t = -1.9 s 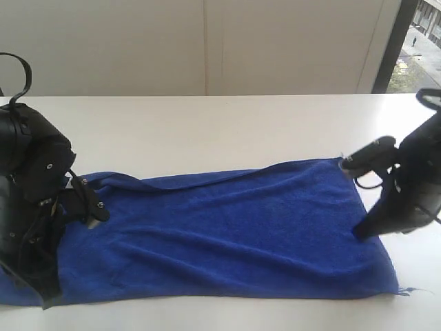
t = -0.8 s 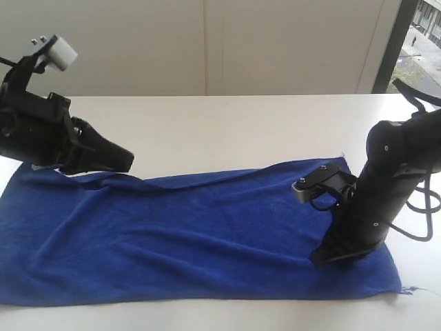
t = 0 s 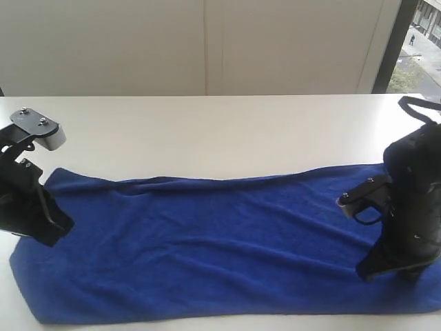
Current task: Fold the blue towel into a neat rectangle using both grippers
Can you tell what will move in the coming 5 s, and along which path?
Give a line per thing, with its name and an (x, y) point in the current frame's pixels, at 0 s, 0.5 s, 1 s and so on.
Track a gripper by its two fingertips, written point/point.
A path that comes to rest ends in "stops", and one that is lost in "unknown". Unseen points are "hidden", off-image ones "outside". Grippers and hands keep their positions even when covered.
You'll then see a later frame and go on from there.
robot's left gripper: (72, 200)/(74, 200) (75, 172)/(77, 173) (89, 158)/(91, 159) (87, 158)/(89, 158) (86, 156)/(88, 156) (73, 114)/(75, 114) (50, 118)/(53, 118) (0, 194)/(3, 194) outside stops
robot's right gripper: (408, 280)/(408, 280) (338, 234)/(338, 234) (283, 274)/(283, 274) (285, 293)/(285, 293) (286, 294)/(286, 294) (279, 267)/(279, 267) (185, 236)/(186, 236) (42, 316)/(61, 273) outside/(36, 310) (33, 314)/(50, 284) (50, 303)/(52, 300)

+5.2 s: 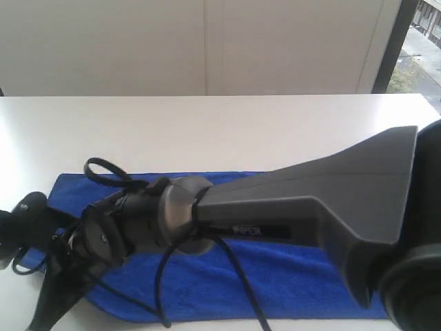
robot's left gripper: outside outside (14, 209)/(19, 207) (42, 219)/(59, 207) (71, 223)/(89, 214) (67, 232)/(85, 227) (68, 217)/(86, 213) (68, 224)/(87, 220) (75, 230)/(93, 226) (84, 228)/(86, 227) (90, 211)/(114, 206)
robot's right gripper: (55, 278)/(56, 277) (107, 248)/(113, 241) (151, 202)/(168, 173) (274, 210)/(282, 198) (275, 230)/(283, 217) (277, 242)/(284, 230) stops

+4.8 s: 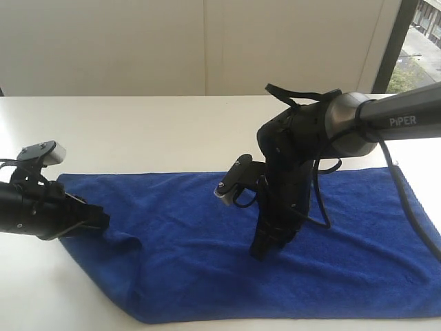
blue towel: (247, 245) (247, 245) (247, 245) (247, 245) (247, 245) (247, 245) (248, 245) (248, 245) (248, 245) (247, 245) (227, 252)
robot's left gripper: (98, 215)/(100, 214) (84, 221)/(114, 211) (84, 236)/(114, 223) (71, 241)/(103, 228) (74, 236)/(103, 221) (74, 234)/(102, 218) (86, 235)/(112, 218) (89, 228)/(114, 212) (99, 222)/(103, 219) (85, 228)/(88, 227) (19, 283)/(23, 283)

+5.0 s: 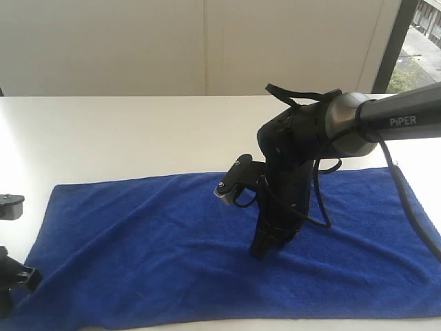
blue towel: (227, 252) (224, 254) (224, 254) (224, 254) (224, 253) (225, 246) (227, 237) stops
robot's left gripper: (19, 283)/(23, 283) outside/(4, 293) outside/(20, 270) (43, 194)/(46, 193) (66, 185)/(68, 185) (74, 171)/(76, 171) (78, 165)/(80, 165) (78, 165)/(81, 165) (70, 158)/(85, 158) (52, 165)/(65, 164) (77, 240)/(80, 240)
robot's right gripper: (276, 243)/(283, 231) (276, 244)/(283, 231) (272, 236)/(280, 224) (299, 180)/(300, 179) (360, 183)/(360, 183) (364, 175)/(365, 175) (372, 170)/(372, 170) (375, 158)/(376, 158) (375, 152)/(383, 149) (391, 149)/(397, 147) (419, 221)/(420, 221)

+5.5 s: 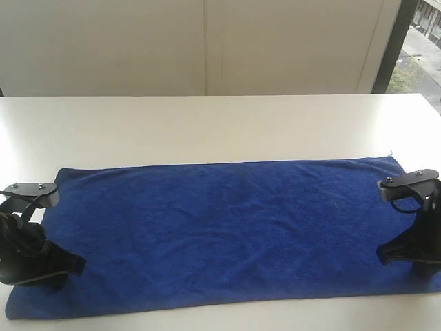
blue towel: (227, 237) (229, 238) (229, 238) (230, 238) (237, 239) (244, 239) (261, 240) (268, 239) stops
robot's left gripper: (64, 261)/(66, 261) (64, 260)/(66, 260) (67, 254)/(70, 254) (51, 169)/(53, 168) outside outside outside outside outside stops
robot's right gripper: (419, 272)/(419, 272) (432, 279)/(432, 279) (430, 228)/(431, 228) (411, 192)/(412, 192) (399, 214)/(399, 214) (413, 219)/(413, 219) (439, 223)/(439, 223) outside outside outside outside

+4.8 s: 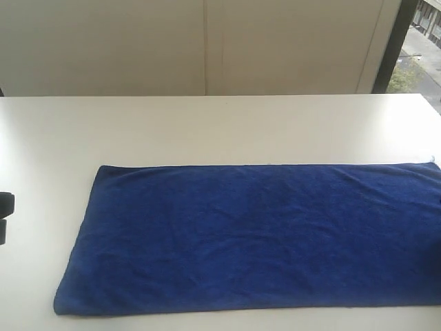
blue towel: (268, 239) (269, 239) (270, 239) (266, 239) (255, 239) (236, 239) (217, 240) (201, 240) (184, 241) (178, 242) (176, 243)
robot's right gripper: outside outside outside outside (396, 195)/(397, 195) (338, 189)/(339, 188) (267, 165)/(268, 164) (197, 169)/(198, 169) (119, 175)/(120, 174) (98, 195)/(100, 194) (96, 174)/(124, 151)

